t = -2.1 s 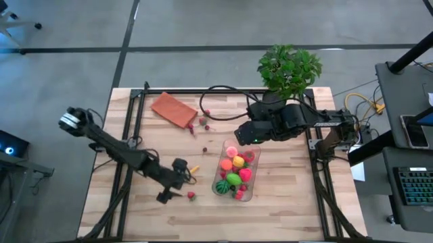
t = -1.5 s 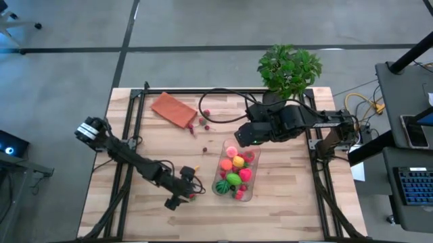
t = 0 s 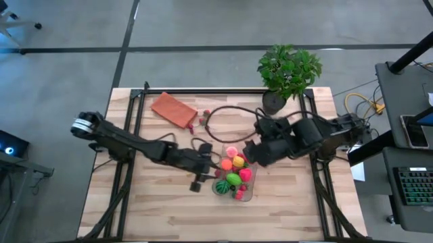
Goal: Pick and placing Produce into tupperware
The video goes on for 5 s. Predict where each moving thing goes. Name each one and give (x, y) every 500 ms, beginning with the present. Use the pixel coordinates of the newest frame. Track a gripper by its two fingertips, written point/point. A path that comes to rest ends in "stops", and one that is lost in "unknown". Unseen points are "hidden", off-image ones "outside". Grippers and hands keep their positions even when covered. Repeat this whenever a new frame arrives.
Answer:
toy strawberry: (218, 173) (222, 173) (226, 172) stops
robot's left gripper: (220, 170)/(219, 176) (230, 162)/(229, 174) (210, 146)/(211, 161) (195, 148)/(197, 161) (191, 135)/(193, 147) (195, 134)/(194, 146) (194, 150)/(192, 161) (191, 152)/(195, 161) (189, 156)/(193, 167) (189, 166)/(194, 177) (192, 165)/(196, 175)
robot's right gripper: (245, 141)/(258, 131) (252, 156)/(264, 146) (244, 186)/(249, 169) (246, 170)/(244, 159) (275, 148)/(272, 137) (278, 149)/(275, 139) (275, 144)/(276, 134) stops

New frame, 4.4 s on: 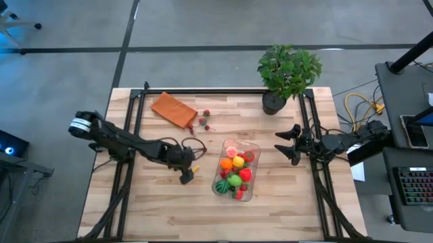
yellow toy banana: (193, 170) hidden hidden hidden hidden (239, 171) (252, 166) stops
robot's left gripper: (190, 163)/(194, 174) (192, 164)/(196, 175) (194, 168)/(195, 174) (194, 173)/(194, 174) (216, 154)/(216, 154) (239, 160)/(239, 167) (204, 147)/(205, 158) (205, 142)/(206, 151) (207, 145)/(208, 153) (207, 147)/(207, 153) (206, 146)/(206, 147)

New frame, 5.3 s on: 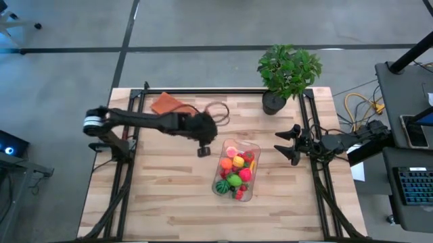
toy strawberry: hidden hidden (206, 113) hidden hidden hidden hidden hidden (231, 163) (227, 176) (227, 176)
robot's left gripper: (213, 138)/(213, 139) (231, 157)/(231, 159) (232, 139)/(233, 151) (200, 105)/(208, 110) (204, 109)/(211, 112) (205, 111)/(211, 113) (205, 112)/(209, 114) (226, 125)/(228, 129) (238, 148)/(240, 160) (195, 113)/(205, 118) (198, 118)/(207, 123)

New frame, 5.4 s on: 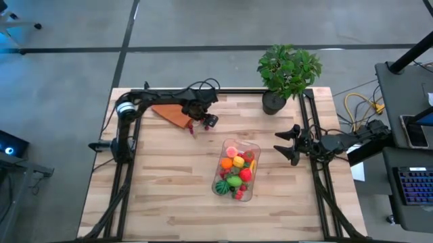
toy strawberry: hidden hidden hidden (233, 153) (248, 165) stops
robot's left gripper: (201, 119)/(208, 123) (204, 118)/(208, 121) (217, 123)/(219, 124) (233, 149)/(234, 156) (215, 123)/(220, 135) (206, 123)/(208, 134) (206, 123)/(209, 132) (205, 125)/(208, 134) (207, 124)/(208, 128) (207, 125)/(208, 127) (222, 144)/(222, 145)

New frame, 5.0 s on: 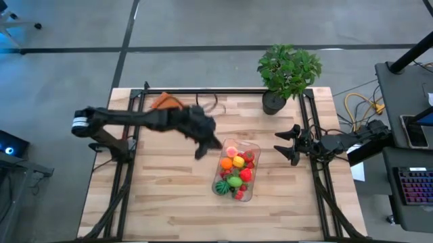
red toy cherry: hidden hidden hidden (191, 132) hidden hidden hidden hidden (229, 153) (225, 155) (225, 156)
robot's left gripper: (222, 144)/(222, 145) (227, 158)/(228, 166) (190, 123)/(190, 134) (193, 123)/(191, 128) (192, 126)/(190, 130) (193, 125)/(191, 129) (193, 127)/(192, 129) (210, 117)/(209, 119) (233, 153)/(232, 155) (228, 132)/(228, 145) (196, 124)/(200, 134)

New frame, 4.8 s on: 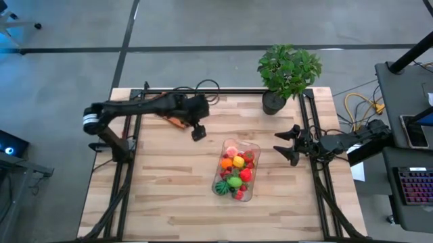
robot's left gripper: (200, 120)/(204, 130) (196, 127)/(200, 137) (196, 130)/(199, 139) (198, 129)/(200, 134) (212, 131)/(212, 132) (199, 129)/(200, 133) (200, 130)/(199, 137) (200, 132)/(199, 138) (201, 133)/(201, 136) (201, 132)/(201, 133) (227, 148)/(226, 149)

